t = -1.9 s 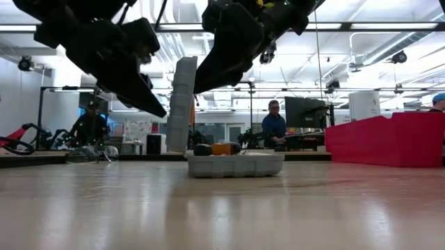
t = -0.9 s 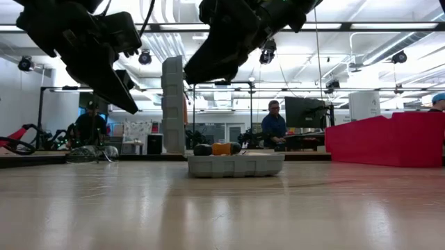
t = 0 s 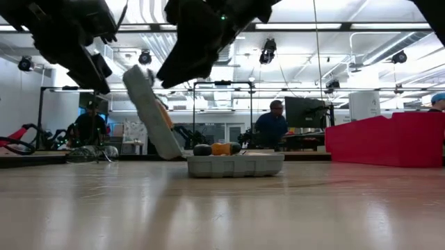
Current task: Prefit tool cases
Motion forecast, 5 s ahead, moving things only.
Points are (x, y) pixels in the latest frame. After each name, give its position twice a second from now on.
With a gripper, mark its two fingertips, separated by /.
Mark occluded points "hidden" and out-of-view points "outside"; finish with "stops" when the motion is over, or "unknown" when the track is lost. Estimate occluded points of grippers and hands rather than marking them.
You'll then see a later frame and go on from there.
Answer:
grey hinged tool case: (200, 137) (185, 155) (177, 165) (177, 165) (177, 165) (177, 165) (177, 165) (177, 165) (177, 165) (178, 165) (180, 166)
large orange and black screwdriver: (218, 149) (218, 149) (218, 149) (218, 149) (218, 149) (218, 149) (218, 149) (218, 149) (218, 149) (221, 149) (227, 138)
robot's left gripper: (106, 92)/(98, 84) (97, 69)/(88, 59) (98, 69)/(89, 58) (113, 64)/(105, 53) (140, 59)/(134, 47) (147, 73)/(147, 64) (152, 84)/(152, 74) (154, 83)/(156, 73) (148, 87)/(149, 78) (124, 103)/(122, 96) (122, 99)/(120, 90)
robot's right gripper: (161, 77)/(164, 84) (132, 92)/(137, 98) (157, 90)/(159, 96) (180, 45)/(181, 53) (225, 25)/(225, 38) (246, 64)/(248, 76) (217, 125)/(224, 127) (210, 128)/(221, 130) (213, 150)/(224, 149) (215, 153)/(225, 151) (220, 149)/(221, 148)

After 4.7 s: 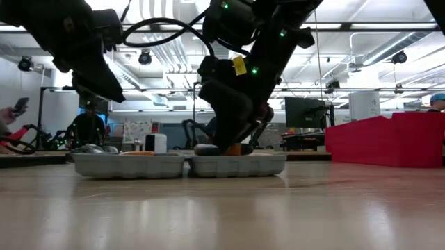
large orange and black screwdriver: (223, 149) (230, 131) (240, 89) (263, 100) (275, 118) (287, 135) (296, 148) (292, 157) (286, 160) stops
robot's left gripper: (123, 100)/(121, 92) (122, 99)/(120, 90) (123, 98)/(121, 89) (130, 89)/(128, 79) (136, 82)/(134, 71) (137, 78)/(135, 66) (138, 70)/(134, 57) (137, 69)/(133, 56) (135, 68)/(132, 55) (138, 70)/(136, 58) (140, 73)/(139, 62)
robot's right gripper: (217, 154)/(224, 152) (219, 134)/(220, 134) (236, 91)/(238, 92) (259, 102)/(261, 102) (276, 123)/(279, 123) (289, 137)/(292, 137) (297, 147)/(300, 147) (287, 163)/(293, 163) (274, 144)/(287, 144) (236, 99)/(247, 101) (218, 82)/(225, 88)

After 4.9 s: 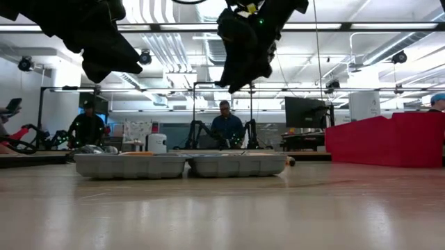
small black and orange screwdriver: (233, 154) (233, 154) (233, 154) (233, 154) (233, 154) (234, 154) (237, 154) (240, 154) (241, 153) (241, 153) (246, 153)
robot's right gripper: (222, 86)/(229, 91) (207, 72)/(213, 80) (210, 72)/(215, 83) (229, 112)/(226, 115) (236, 139)/(228, 139) (239, 152)/(227, 150) (238, 157)/(227, 156) (234, 161)/(226, 160) (232, 138)/(225, 139) (237, 150)/(232, 150) (246, 153)/(237, 151)

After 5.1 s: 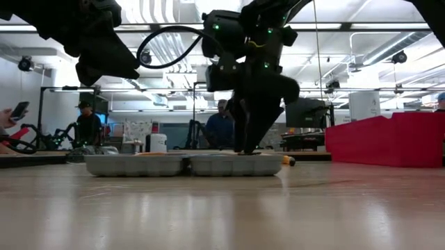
grey hinged tool case: (184, 165) (189, 166) (193, 166) stops
small black and orange screwdriver: (248, 153) (252, 153) (256, 153) (257, 153) (257, 153) (259, 153) (256, 153) (252, 153) (251, 152) (245, 145) (237, 132)
robot's right gripper: (249, 152)/(239, 152) (261, 153)/(247, 154) (262, 145)/(245, 146) (266, 146)/(245, 147) (260, 148)/(240, 148) (269, 157)/(249, 158) (264, 160)/(246, 160) (260, 158)/(245, 157) (259, 158)/(245, 156) (248, 144)/(236, 142) (237, 130)/(231, 128)

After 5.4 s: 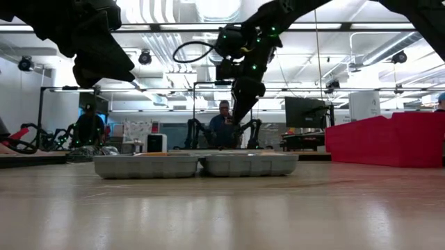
robot's left gripper: (133, 79)/(133, 68) (133, 79)/(133, 68) (132, 79)/(132, 67) (132, 79)/(132, 67) (132, 78)/(133, 67) (123, 92)/(123, 83) (122, 92)/(123, 83) (111, 101)/(111, 91) (111, 103)/(113, 94) (96, 105)/(97, 94) (105, 113)/(107, 102)
robot's right gripper: (235, 123)/(234, 121) (237, 123)/(237, 122) (230, 119)/(227, 122) (228, 116)/(222, 121) (217, 109)/(214, 118) (210, 105)/(218, 117) (184, 100)/(187, 109) (180, 97)/(181, 105) (170, 114)/(173, 120) (158, 104)/(162, 109) (164, 108)/(169, 114)

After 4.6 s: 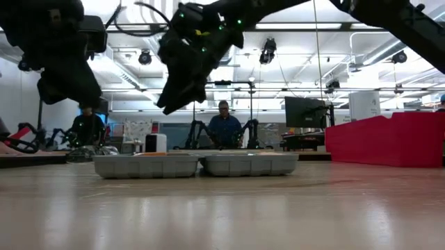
grey hinged tool case: (196, 166) (196, 166) (196, 166) (196, 166) (196, 166) (196, 166) (198, 167) (200, 167) (200, 167) (200, 167) (206, 166)
orange-handled tool: (267, 154) (267, 154) (267, 154) (267, 154) (268, 151) (271, 148) (273, 153) (274, 155) (274, 155) (274, 155) (281, 154)
robot's left gripper: (99, 107)/(100, 96) (106, 112)/(107, 102) (110, 110)/(111, 101) (111, 110)/(112, 100) (114, 107)/(115, 98) (114, 106)/(115, 97) (113, 107)/(114, 97) stops
robot's right gripper: (160, 104)/(164, 111) (172, 113)/(176, 118) (218, 136)/(220, 140) (241, 142)/(244, 140) (254, 155)/(260, 151) (251, 160)/(257, 157) (263, 148)/(266, 145) (260, 134)/(261, 133) (254, 135)/(255, 135) (252, 140)/(256, 139) (260, 160)/(265, 157)

